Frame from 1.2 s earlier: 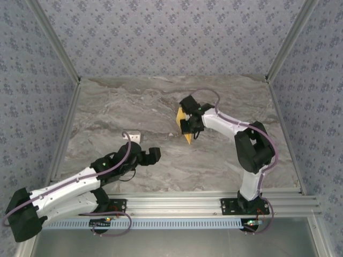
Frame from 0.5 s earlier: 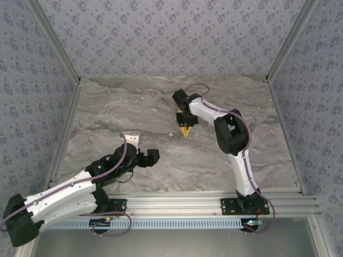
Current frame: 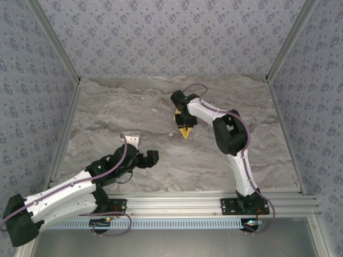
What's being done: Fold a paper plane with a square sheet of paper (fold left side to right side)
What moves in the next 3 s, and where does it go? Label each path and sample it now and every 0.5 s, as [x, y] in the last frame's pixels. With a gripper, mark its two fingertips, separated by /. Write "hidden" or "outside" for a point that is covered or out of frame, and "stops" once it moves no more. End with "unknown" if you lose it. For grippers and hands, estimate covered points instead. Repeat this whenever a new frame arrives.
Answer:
robot's left gripper: [139, 151]/[156, 152] [131, 150]/[149, 148] [110, 141]/[127, 134] [95, 135]/[115, 130] [95, 134]/[114, 132] [100, 127]/[118, 127] [97, 124]/[115, 122]
robot's right gripper: [182, 127]/[187, 127] [182, 127]/[189, 126] [190, 120]/[204, 117] [232, 130]/[252, 133] [231, 123]/[249, 125] [228, 123]/[246, 124] [227, 123]/[246, 124]

